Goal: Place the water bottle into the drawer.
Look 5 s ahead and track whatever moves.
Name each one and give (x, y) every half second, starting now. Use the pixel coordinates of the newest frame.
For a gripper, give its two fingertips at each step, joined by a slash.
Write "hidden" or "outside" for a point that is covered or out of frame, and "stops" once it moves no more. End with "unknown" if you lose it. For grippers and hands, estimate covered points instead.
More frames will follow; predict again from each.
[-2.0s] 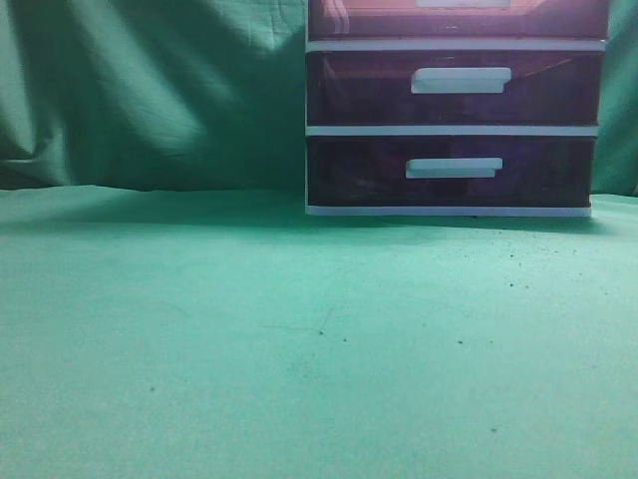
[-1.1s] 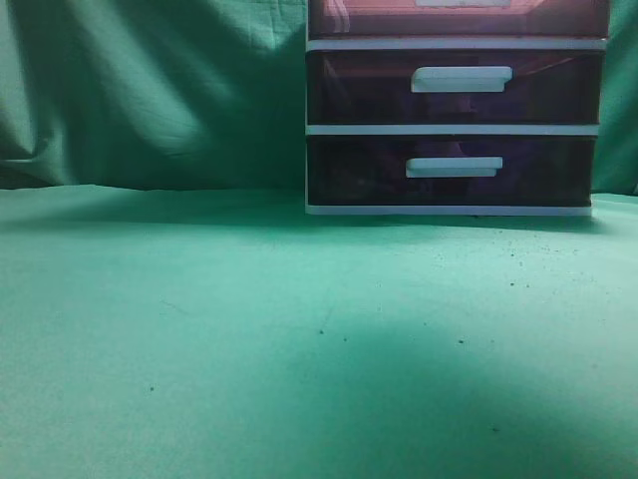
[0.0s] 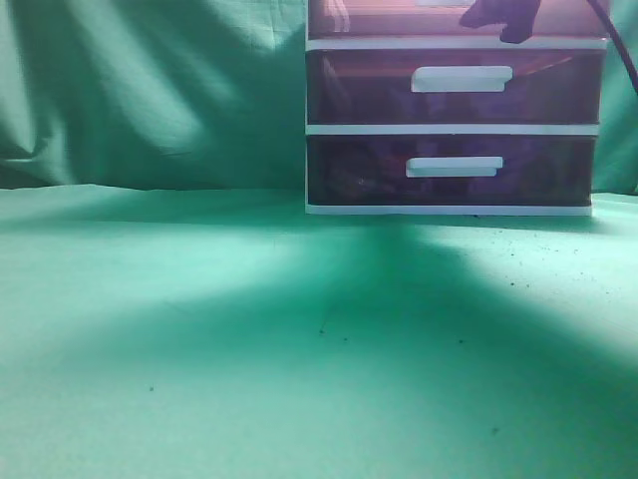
translucent purple drawer with white handle: (458, 17) (458, 17) (475, 10) (468, 10) (468, 10) (466, 11) (465, 12) stops
black robot gripper: (462, 23)/(508, 40) (460, 2)/(508, 44) outside outside outside outside outside outside outside outside outside

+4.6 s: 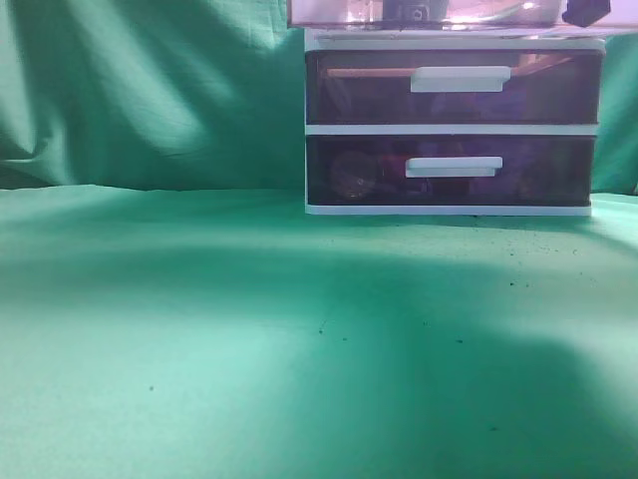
clear plastic water bottle: (431, 9) (423, 12) (419, 18) stops

